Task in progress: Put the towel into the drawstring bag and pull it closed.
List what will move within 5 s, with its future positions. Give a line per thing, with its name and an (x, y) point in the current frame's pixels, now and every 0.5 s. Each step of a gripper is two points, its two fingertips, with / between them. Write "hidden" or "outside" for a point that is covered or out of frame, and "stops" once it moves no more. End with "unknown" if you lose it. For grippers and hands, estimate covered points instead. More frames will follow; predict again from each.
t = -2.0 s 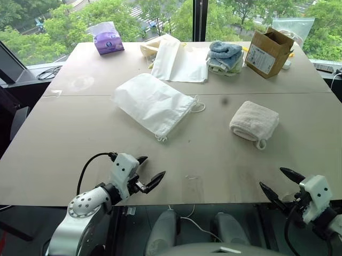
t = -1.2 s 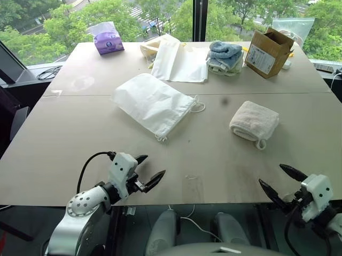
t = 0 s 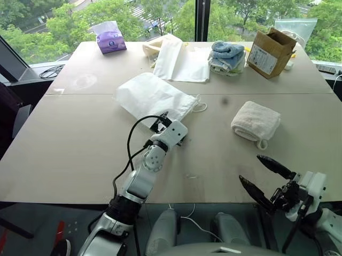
white drawstring bag: (153, 105) (151, 101) (153, 96) (161, 91) (163, 89) (165, 86) (166, 85) (167, 84) (167, 84) (163, 78) (169, 81)
folded beige towel: (254, 122) (254, 122) (254, 122) (252, 122) (245, 121) (238, 119) (231, 116) (219, 107) (206, 99) (199, 103) (194, 110)
left gripper: (168, 111)/(184, 131) (166, 112)/(175, 122) (166, 109)/(169, 111) (167, 101)/(169, 103) (168, 95)/(171, 97) (170, 88)/(173, 90) (173, 85)/(176, 87) (178, 84)/(181, 86) (184, 83)/(186, 85) (188, 83)/(189, 84) (189, 88)/(190, 89)
right gripper: (239, 175)/(256, 155) (238, 174)/(256, 154) (246, 161)/(267, 147) (257, 140)/(278, 135) (253, 133)/(265, 129) (249, 125)/(253, 123) (242, 117)/(243, 115) (228, 107)/(230, 105) (215, 97)/(217, 95) (207, 100)/(209, 98) (201, 100)/(203, 99)

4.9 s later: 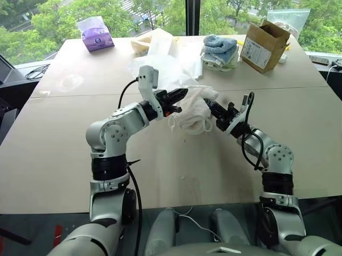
white drawstring bag: (168, 82) (171, 76) (179, 82) (186, 87) (188, 89) (187, 89) (183, 89) (163, 91) (171, 99) (182, 105) (198, 110)
folded beige towel: (195, 109) (188, 115) (197, 111) (206, 108) (206, 109) (205, 108) (202, 104) (184, 91) (191, 102) (197, 107) (204, 110)
left gripper: (187, 89)/(188, 90) (196, 85)/(198, 87) (195, 91)/(196, 93) (193, 97)/(194, 99) (192, 96)/(193, 98) (192, 97)/(193, 99) (191, 99)/(192, 100) (194, 100)/(195, 101) (198, 100)/(199, 102) (207, 102)/(208, 103) (201, 91)/(203, 92)
right gripper: (203, 100)/(205, 98) (191, 103)/(193, 100) (193, 100)/(196, 98) (196, 97)/(199, 95) (218, 130)/(231, 129) (203, 122)/(209, 122) (203, 108)/(207, 107) (192, 93)/(196, 90) (197, 105)/(200, 103) (203, 107)/(206, 105) (203, 110)/(208, 107)

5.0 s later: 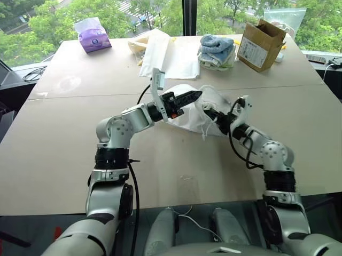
white drawstring bag: (198, 110) (211, 109) (210, 104) (212, 106) (214, 107) (215, 107) (216, 107) (223, 105) stops
folded beige towel: (204, 110) (213, 111) (212, 107) (216, 109) (218, 109) (218, 109) (218, 109) (225, 108) stops
left gripper: (201, 91)/(203, 92) (201, 92)/(202, 93) (207, 95)/(208, 96) (211, 96)/(212, 98) (213, 97)/(214, 98) (213, 97)/(214, 98) (213, 97)/(214, 98) (216, 100)/(217, 102) (204, 105)/(212, 113) (214, 124)/(222, 136) (223, 129)/(231, 140)
right gripper: (203, 110)/(208, 107) (214, 111)/(224, 109) (207, 98)/(220, 97) (238, 98)/(256, 93) (251, 104)/(267, 97) (252, 101)/(263, 97) (253, 99)/(259, 97) (263, 90)/(267, 88) (270, 87)/(274, 86) (268, 86)/(272, 85) (265, 85)/(269, 84)

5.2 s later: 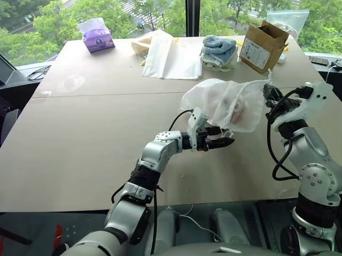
white drawstring bag: (224, 105) (225, 99) (226, 86) (220, 80) (215, 86) (215, 94) (216, 99) (216, 99) (216, 99) (216, 99) (215, 93)
folded beige towel: (224, 106) (225, 101) (224, 90) (219, 83) (214, 90) (213, 100) (213, 103) stops
left gripper: (226, 130)/(235, 140) (212, 125)/(214, 127) (183, 99)/(185, 101) (163, 72)/(166, 73) (161, 82)/(164, 84) (166, 98)/(168, 100) (167, 97)/(170, 99) (165, 97)/(168, 99) (165, 97)/(167, 99) (166, 96)/(168, 98) (156, 88)/(158, 89)
right gripper: (264, 85)/(268, 84) (267, 82)/(271, 82) (270, 78)/(273, 77) (261, 80)/(264, 79) (252, 97)/(259, 96) (245, 125)/(263, 121) (242, 143)/(258, 134) (242, 136)/(251, 130) (237, 133)/(242, 129) (235, 133)/(245, 124) (265, 111)/(268, 110)

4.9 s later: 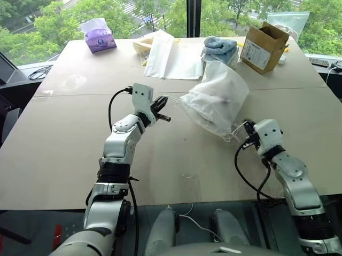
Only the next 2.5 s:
white drawstring bag: (216, 99) (212, 77) (212, 74) (228, 43) (222, 80) (219, 95)
left gripper: (166, 96)/(168, 98) (122, 63)/(125, 64) (104, 54)/(107, 55) (97, 7)/(100, 9) (124, 95)/(136, 105) (133, 148)/(144, 164)
right gripper: (244, 122)/(247, 120) (329, 81)/(332, 80) (332, 85)/(336, 84) outside (268, 156)/(286, 147) (275, 170)/(292, 159)

